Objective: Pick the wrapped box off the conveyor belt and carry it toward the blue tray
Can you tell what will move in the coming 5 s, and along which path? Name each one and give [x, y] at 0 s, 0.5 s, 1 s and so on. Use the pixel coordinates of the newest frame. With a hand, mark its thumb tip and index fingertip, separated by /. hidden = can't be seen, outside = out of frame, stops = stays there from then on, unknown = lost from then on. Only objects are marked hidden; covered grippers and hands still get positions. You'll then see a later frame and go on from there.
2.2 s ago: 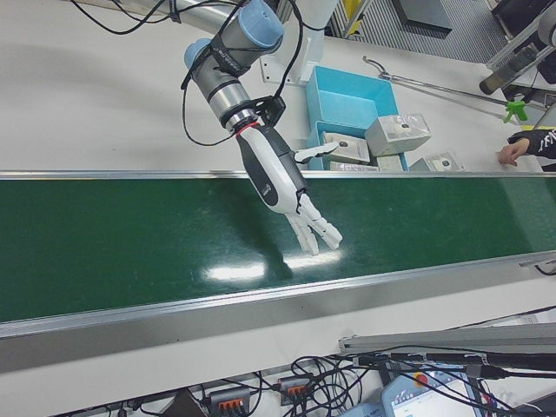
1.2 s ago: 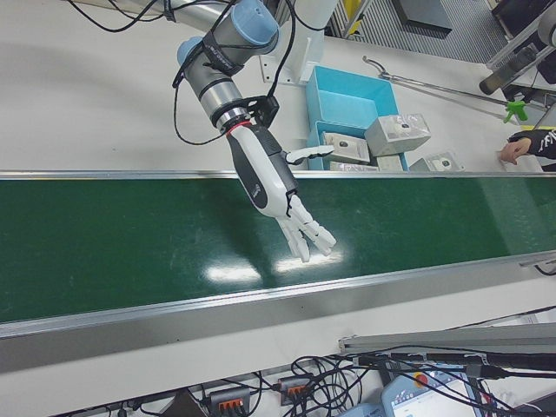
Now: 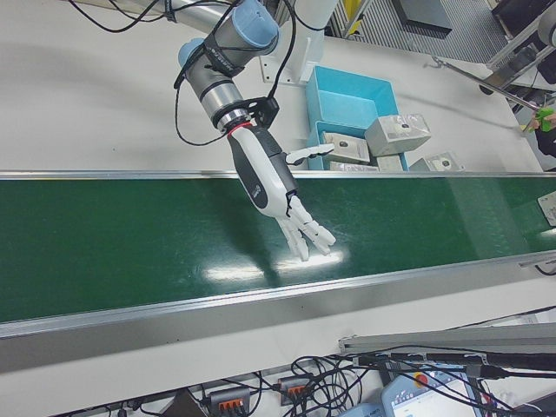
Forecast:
large wrapped white box: [554, 207] [552, 205] [549, 203] [543, 202] [534, 202] [524, 203] [513, 203] [500, 204] [486, 204] [472, 205] [457, 205]
metal reacher with green handle: [493, 89] [504, 104] [513, 119] [515, 129] [522, 138] [531, 144] [540, 150] [503, 136] [465, 123] [463, 130] [465, 135]
small wrapped white box: [397, 135] [428, 125] [460, 123] [499, 147] [522, 157] [535, 157] [548, 158] hidden hidden hidden hidden
small white printed box: [437, 168] [437, 168] [437, 168] [437, 168] [455, 167] [486, 165] [517, 163] stops
small cream box: [346, 149] [346, 149] [346, 149] [346, 149] [346, 149] [346, 149] [346, 149] [346, 149] [346, 149] [350, 147] [367, 146]
white robot hand: [334, 147]/[335, 241] [333, 148]/[335, 241] [333, 149]/[336, 241] [333, 149]/[337, 241] [333, 147]/[337, 241] [333, 145]/[337, 242] [333, 143]/[336, 242] [334, 148]/[338, 242] [334, 153]/[339, 241] [333, 157]/[337, 242] [332, 161]/[335, 243]
human hand: [536, 119]/[532, 128] outside outside outside outside outside outside outside [540, 111]/[536, 129] [539, 119]/[536, 137] [539, 125]/[536, 143]

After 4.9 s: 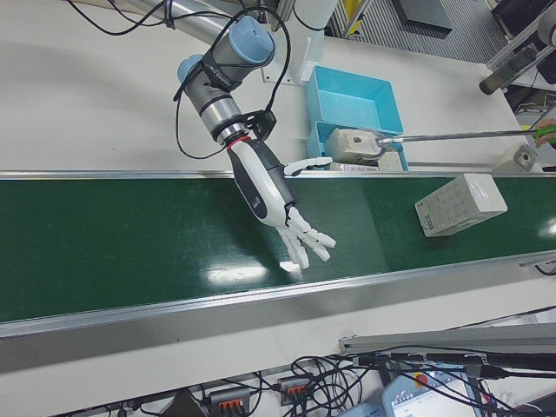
large wrapped white box: [460, 205] [443, 205] [427, 206] [408, 207] [390, 207] [371, 208] [351, 208] [330, 208] [321, 200] [360, 172] [399, 144]
metal reacher with green handle: [462, 136] [476, 130] [490, 124] [478, 137] [465, 150] [466, 141] [474, 116] [483, 92] [460, 139] [468, 141] [476, 144]
small cream box: [353, 146] [425, 148] [497, 150] stops
white robot hand: [332, 160]/[335, 243] [331, 164]/[334, 244] [330, 168]/[334, 245] [328, 164]/[331, 249] [326, 161]/[329, 252] [324, 163]/[328, 254] [320, 168]/[327, 255] [316, 173]/[326, 255] [306, 175]/[324, 229] [342, 155]/[364, 201] [378, 135]/[404, 173]
human hand: [539, 125]/[536, 143] outside outside outside [550, 131]/[549, 149] outside outside outside [539, 121]/[535, 139] [541, 123]/[539, 140] [544, 125]/[542, 142]

